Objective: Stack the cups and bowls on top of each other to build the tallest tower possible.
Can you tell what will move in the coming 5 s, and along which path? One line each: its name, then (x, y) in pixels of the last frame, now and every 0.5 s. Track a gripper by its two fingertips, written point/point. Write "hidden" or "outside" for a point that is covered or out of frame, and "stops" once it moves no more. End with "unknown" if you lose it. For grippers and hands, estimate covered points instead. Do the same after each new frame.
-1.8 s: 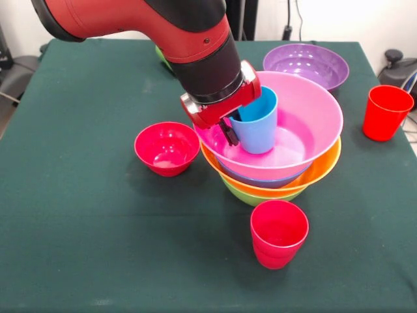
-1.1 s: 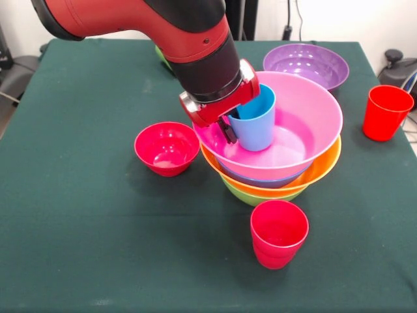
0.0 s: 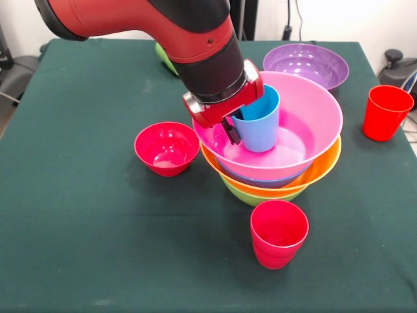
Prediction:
gripper: (244, 138)/(244, 138) (245, 138)/(245, 138) (244, 139)/(244, 139) (244, 142)/(244, 142) (260, 135)/(235, 147) (264, 134)/(238, 146) (262, 128)/(235, 140) (246, 99)/(217, 111) (227, 86)/(198, 99) (202, 98)/(173, 108) (159, 99)/(131, 106)

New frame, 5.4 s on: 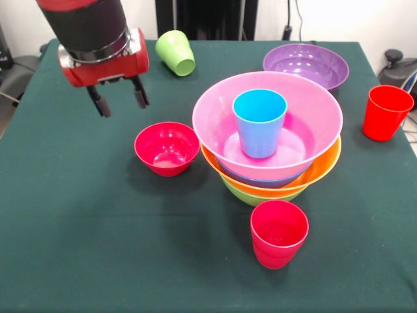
small red bowl: (167, 149) (167, 149) (167, 149) (167, 149) (167, 149) (167, 149) (167, 149) (166, 149) (162, 148) (151, 140) (129, 121)
gripper: (143, 107)/(115, 113) (145, 127)/(119, 133) (152, 142)/(127, 148) (154, 151)/(130, 156) (152, 160)/(128, 165) (156, 162)/(133, 167) (158, 162)/(135, 168) (157, 163)/(136, 168) (145, 164)/(145, 164) (137, 158)/(137, 158) (112, 135)/(112, 135)

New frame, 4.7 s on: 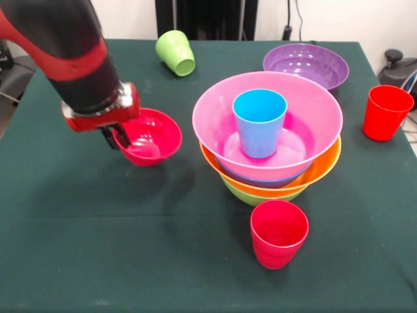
small red bowl: (147, 137) (117, 111) (119, 96) (154, 80) (196, 65) (226, 69) (257, 87) (256, 97) (247, 100) (250, 96) (257, 91)
gripper: (127, 149)/(127, 149) (95, 121)/(95, 121) (93, 106)/(93, 106) (126, 93)/(126, 93) (175, 74)/(175, 74) (196, 80)/(196, 80) (230, 104)/(230, 104) (233, 114)/(233, 114) (219, 115)/(219, 115) (223, 112)/(223, 112) (230, 106)/(230, 106)

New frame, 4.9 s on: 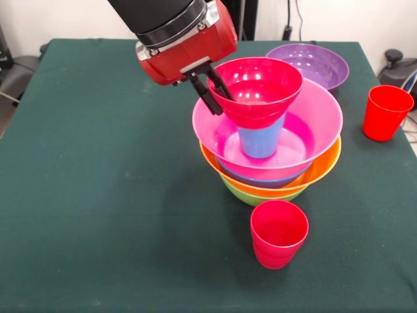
small red bowl: (255, 92) (268, 89) (276, 85) (263, 78) (249, 80) (252, 80) (252, 82) (253, 89) (255, 92) (259, 96) (263, 98)
gripper: (228, 108)/(228, 108) (241, 105)/(241, 105) (248, 100)/(248, 100) (236, 92)/(236, 92) (224, 93)/(224, 93) (227, 94)/(227, 94) (227, 94)/(227, 94) (228, 106)/(228, 106) (231, 110)/(231, 110) (236, 114)/(236, 114) (239, 116)/(239, 116)

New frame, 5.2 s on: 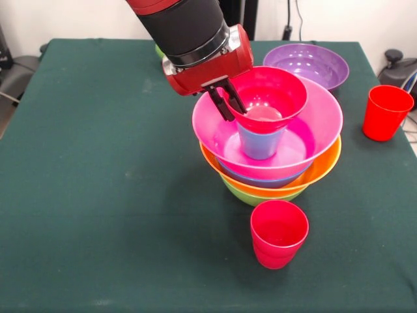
light blue cup: (261, 128) (261, 128) (261, 128) (261, 128) (261, 128) (261, 128) (261, 128) (263, 126) (267, 122) stops
small red bowl: (265, 99) (264, 99) (264, 99) (264, 99) (264, 99) (264, 99) (264, 98) (266, 94) (269, 88) stops
gripper: (239, 116)/(239, 116) (239, 116)/(239, 116) (239, 116)/(239, 116) (239, 116)/(239, 116) (238, 116)/(238, 116) (238, 116)/(238, 116) (238, 115)/(238, 115) (242, 110)/(242, 110) (244, 105)/(244, 105) (245, 103)/(245, 103) (261, 100)/(235, 109)

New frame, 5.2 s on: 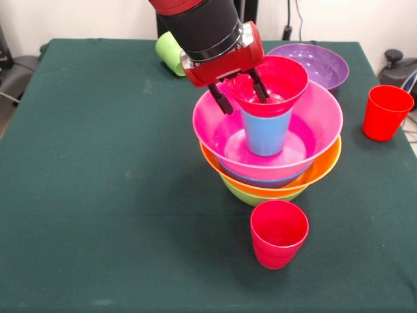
light blue cup: (266, 120) (265, 121) (265, 121) (263, 121) (253, 115) (244, 113) (244, 114) (249, 112) (261, 110) (270, 110) (276, 110)
small red bowl: (267, 86) (265, 86) (265, 86) (263, 87) (247, 80) (238, 74) (237, 74) (246, 72) (263, 70) (272, 71) (278, 71)
gripper: (263, 100)/(237, 110) (262, 100)/(236, 109) (262, 100)/(236, 109) (262, 99)/(236, 108) (254, 87)/(229, 96) (247, 72)/(222, 81) (247, 71)/(222, 80) (252, 69)/(227, 79) (263, 69)/(238, 79) (278, 71)/(252, 83) (283, 82)/(256, 95)

